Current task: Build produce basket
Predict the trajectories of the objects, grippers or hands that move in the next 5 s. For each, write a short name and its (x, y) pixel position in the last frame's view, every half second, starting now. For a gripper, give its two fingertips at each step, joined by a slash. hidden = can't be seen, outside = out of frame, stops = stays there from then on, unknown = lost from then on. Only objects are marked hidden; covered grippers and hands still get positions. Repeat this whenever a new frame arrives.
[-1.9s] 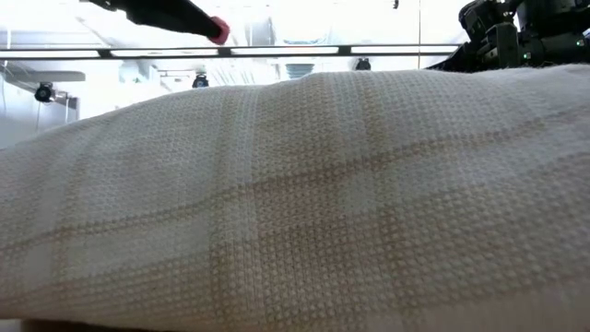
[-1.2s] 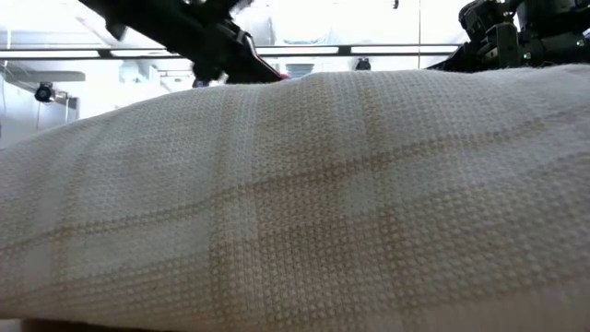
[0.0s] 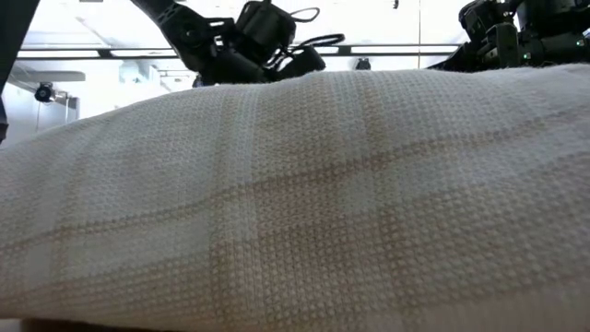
robot's left gripper: (336, 130)/(336, 131) (340, 136)/(341, 137) (342, 130)/(343, 133) (325, 59)/(320, 61) (209, 21)/(198, 1) (204, 66)/(186, 52) (213, 127)/(184, 132) (230, 154)/(184, 171) (249, 156)/(203, 179) (254, 202)/(202, 232) (253, 212)/(210, 233)

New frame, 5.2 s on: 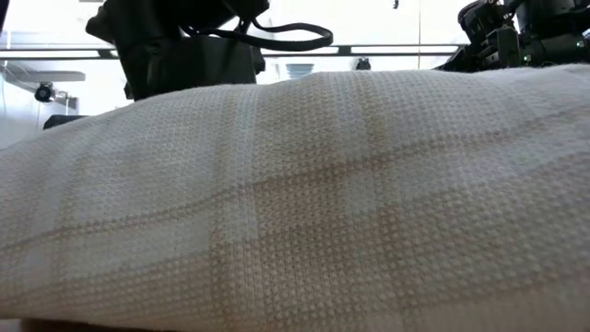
robot's left gripper: (250, 215)/(216, 232) (242, 222)/(223, 231) (246, 221)/(234, 227) (234, 199)/(223, 204) (242, 118)/(234, 119) (253, 72)/(248, 71) (213, 35)/(210, 33) (200, 48)/(199, 46) (222, 60)/(223, 59) (265, 79)/(266, 80) (302, 98)/(303, 99)

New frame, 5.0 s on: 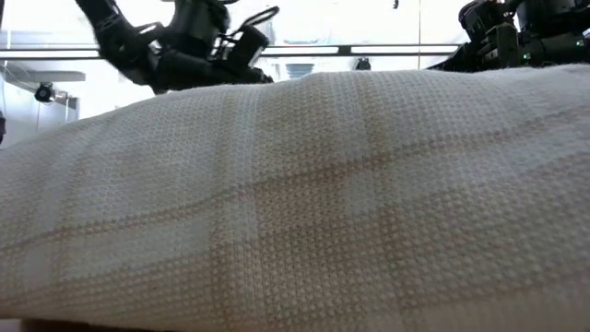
robot's left gripper: (302, 98)/(303, 99) (301, 121)/(301, 122) (291, 134)/(292, 136) (278, 146)/(278, 149) (278, 141)/(278, 144) (272, 143)/(272, 146) (272, 142)/(271, 147) (280, 118)/(280, 125) (255, 28)/(249, 19) (154, 77)/(148, 62) (58, 109)/(59, 95)

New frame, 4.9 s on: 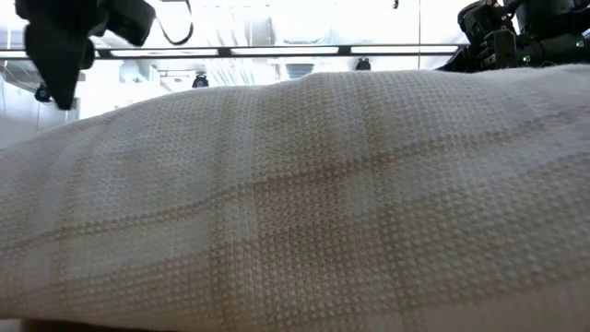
robot's left gripper: (77, 104)/(78, 87) outside outside outside outside outside outside outside outside outside outside

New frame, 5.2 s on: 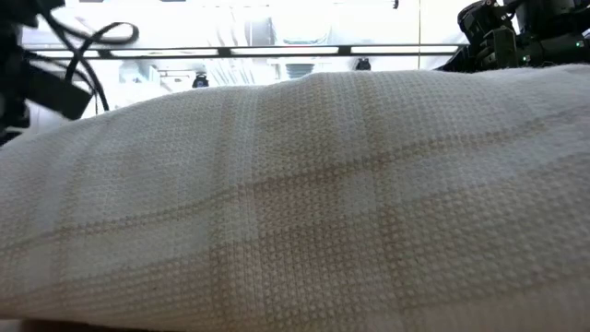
robot's left gripper: outside (105, 120)/(101, 110) (200, 74)/(200, 66) (250, 92)/(251, 87) (276, 128)/(280, 127) (283, 148)/(287, 149) (276, 156)/(279, 157) (276, 155)/(280, 157) (276, 156)/(281, 156) (276, 155)/(283, 154) (267, 120)/(271, 112)

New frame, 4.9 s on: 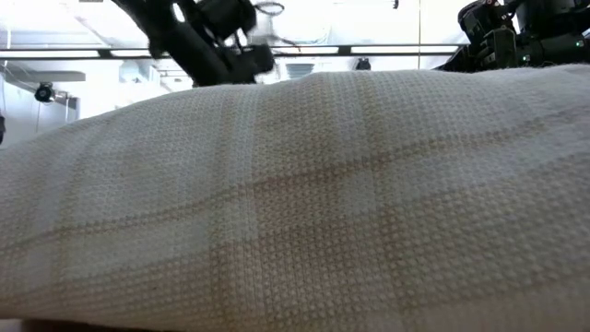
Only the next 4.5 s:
robot's left gripper: (273, 134)/(279, 131) (170, 95)/(163, 70) (59, 102)/(28, 77) outside outside outside outside outside outside (92, 158)/(72, 157)

